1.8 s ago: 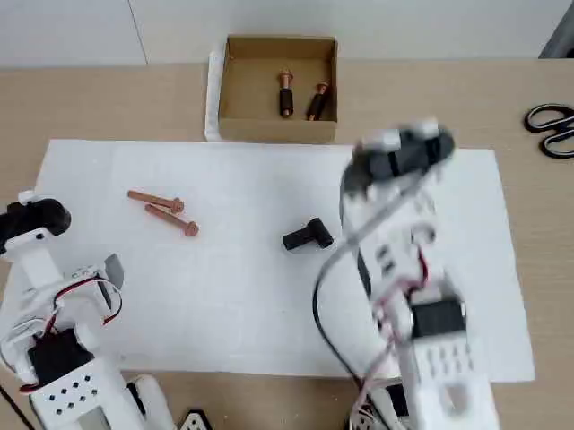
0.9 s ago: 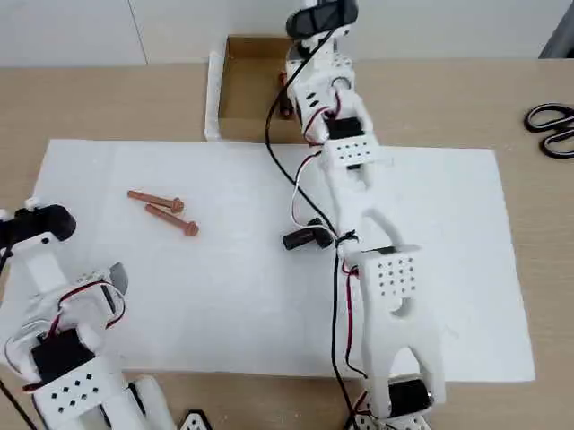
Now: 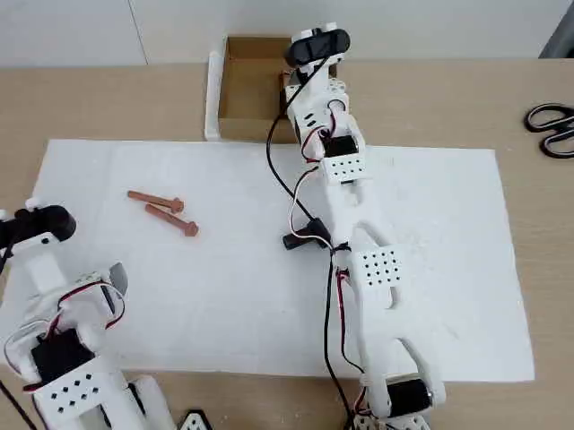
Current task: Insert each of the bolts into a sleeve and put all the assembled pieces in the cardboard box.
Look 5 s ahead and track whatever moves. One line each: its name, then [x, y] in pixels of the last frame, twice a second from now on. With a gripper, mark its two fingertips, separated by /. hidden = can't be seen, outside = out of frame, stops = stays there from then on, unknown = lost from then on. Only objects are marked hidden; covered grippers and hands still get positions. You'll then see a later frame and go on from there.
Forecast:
right gripper: [300, 96]/[317, 94] [296, 95]/[321, 92] [298, 77]/[325, 73] [305, 82]/[336, 74] [312, 97]/[347, 87] [318, 168]/[350, 158] [318, 207]/[347, 198] [313, 214]/[341, 206] [306, 217]/[334, 210] [298, 222]/[328, 215] [299, 229]/[329, 220]

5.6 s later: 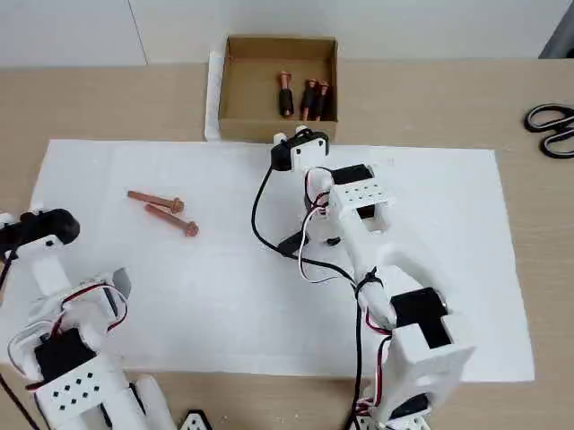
black sleeve: [328, 232] [329, 233] [334, 237] [344, 240] [358, 242] [366, 240] [368, 235] [370, 230] [370, 230] [371, 230] [376, 231]
left gripper: [86, 282]/[124, 268] [86, 282]/[124, 268] [86, 282]/[124, 268] [86, 282]/[124, 268] [86, 282]/[124, 268] [93, 276]/[132, 265] [105, 266]/[145, 260] [117, 255]/[159, 255] [141, 220]/[169, 247] [158, 190]/[179, 219] [164, 198]/[172, 232]
right gripper: [309, 236]/[338, 226] [314, 236]/[339, 228] [321, 240]/[342, 231] [332, 242]/[352, 234] [347, 243]/[366, 236] [354, 240]/[374, 233] [356, 235]/[376, 228] [359, 229]/[378, 222] [359, 229]/[378, 222] [360, 229]/[379, 222] [364, 230]/[384, 223]

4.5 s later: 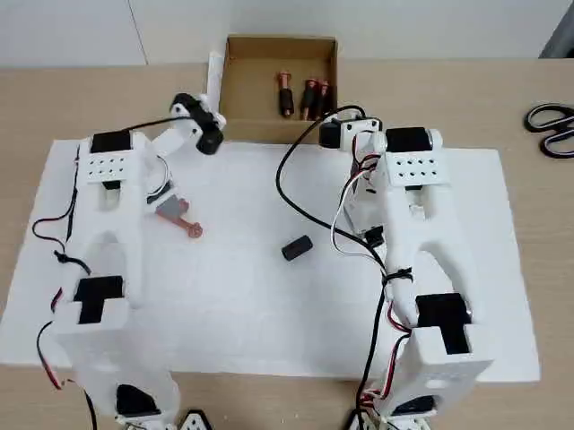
black sleeve: [297, 248] [297, 248] [297, 244] [301, 244] [311, 253] stops
copper bolt: [178, 220] [178, 220] [180, 215] [188, 211] [194, 215] [194, 215] [195, 215] [195, 216] hidden hidden [196, 170]
copper bolt: [162, 201] [162, 201] [163, 198] [163, 194] hidden hidden hidden hidden hidden [173, 211] hidden
left gripper: [158, 190]/[179, 219] [164, 198]/[172, 232] [168, 199]/[174, 224] [179, 203]/[181, 217] [190, 206]/[195, 231] [190, 202]/[198, 227] [190, 205]/[198, 223] [197, 209]/[202, 224] [209, 215]/[213, 227] [218, 210]/[222, 221] [204, 183]/[213, 193]
right gripper: [360, 229]/[379, 222] [364, 230]/[384, 223] [364, 230]/[384, 223] [364, 230]/[384, 223] [364, 231]/[384, 224] [364, 232]/[384, 225] [364, 233]/[384, 226] [364, 233]/[384, 226] [364, 233]/[384, 226] [364, 233]/[384, 226] [371, 211]/[392, 204]

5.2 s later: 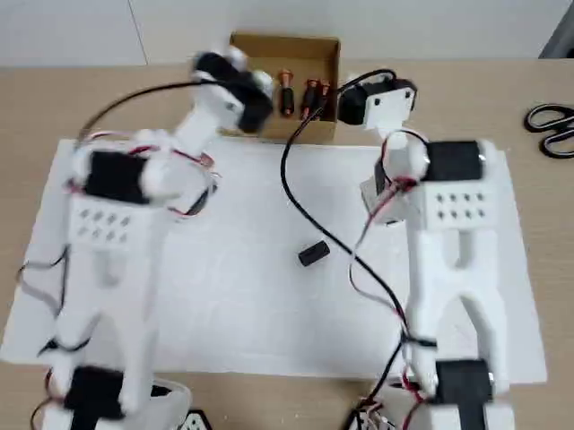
black sleeve: hidden [411, 206] [367, 214] [348, 227] [322, 244] [315, 246] stops
copper bolt: [196, 170] [168, 190] [177, 177] [195, 165] [252, 163] [279, 170] [290, 179] [296, 187] [298, 189] [298, 194] [299, 200]
left gripper: [194, 169]/[205, 178] [165, 189]/[181, 193] [170, 176]/[187, 176] [188, 165]/[205, 161] [244, 165]/[261, 159] [272, 171]/[288, 166] [283, 179]/[300, 175] [288, 187]/[307, 184] [290, 189]/[309, 187] [290, 194]/[309, 193] [291, 200]/[309, 200]
right gripper: [376, 196]/[397, 189] [397, 211]/[422, 202] [357, 219]/[379, 211] [335, 230]/[358, 222] [310, 247]/[332, 238] [303, 250]/[326, 241] stops

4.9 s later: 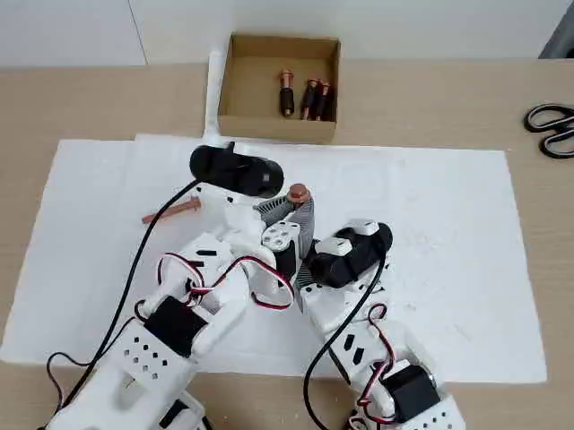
black sleeve: [315, 250] [314, 249] [313, 248] [312, 246] [319, 248] [326, 249] [352, 205] hidden hidden hidden hidden
copper bolt: [299, 198] [302, 209] [306, 221] [309, 232] [318, 234] [326, 237] [353, 189] hidden hidden hidden hidden
left gripper: [291, 198]/[309, 197] [294, 210]/[312, 212] [297, 222]/[314, 227] [300, 235]/[317, 242] [228, 228]/[261, 226] [155, 222]/[204, 211] [114, 243]/[169, 229] [108, 249]/[164, 235] stops
right gripper: [302, 254]/[325, 245] [303, 253]/[325, 244] [303, 253]/[325, 244] [304, 253]/[326, 244] [309, 251]/[331, 243] [314, 250]/[337, 242] [338, 203]/[361, 196] [311, 86]/[331, 78] [274, 69]/[293, 63] [262, 85]/[281, 79] [274, 92]/[295, 85]

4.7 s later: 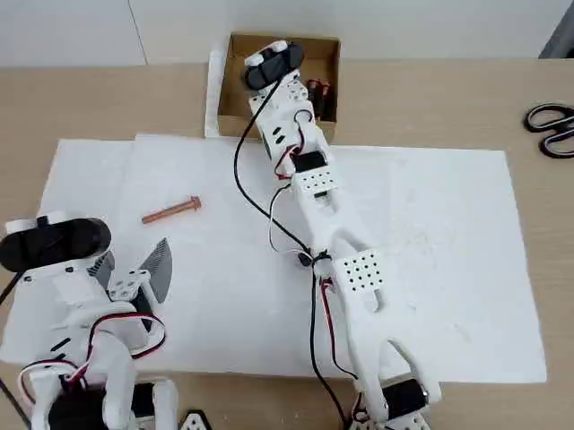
right gripper: [260, 92]/[279, 86] [283, 92]/[306, 85] [306, 92]/[334, 84] [324, 101]/[355, 91] [328, 149]/[352, 131] [332, 197]/[349, 170] [326, 221]/[343, 232] [302, 233]/[324, 254] [300, 240]/[322, 265] [304, 244]/[321, 266] [307, 247]/[320, 266]

